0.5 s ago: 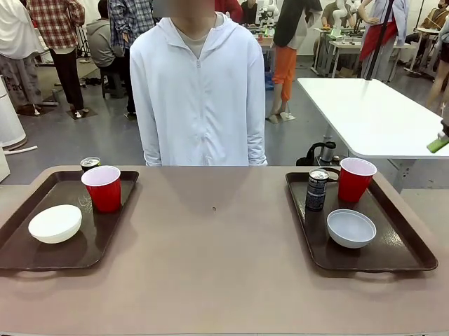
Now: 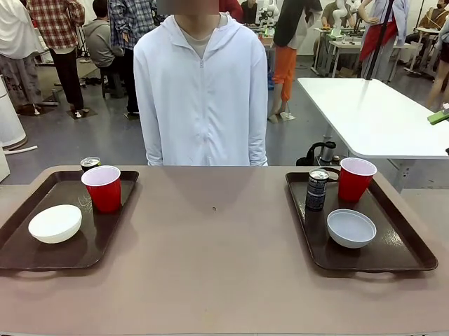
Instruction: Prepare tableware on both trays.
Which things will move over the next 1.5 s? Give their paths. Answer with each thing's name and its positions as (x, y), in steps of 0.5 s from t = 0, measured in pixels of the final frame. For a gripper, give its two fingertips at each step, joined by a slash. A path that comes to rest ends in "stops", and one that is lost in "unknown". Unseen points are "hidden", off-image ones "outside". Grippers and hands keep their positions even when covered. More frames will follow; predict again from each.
robot's right gripper: (448, 152)/(430, 122) (431, 157)/(429, 119) (444, 177)/(447, 138) (443, 177)/(445, 139)

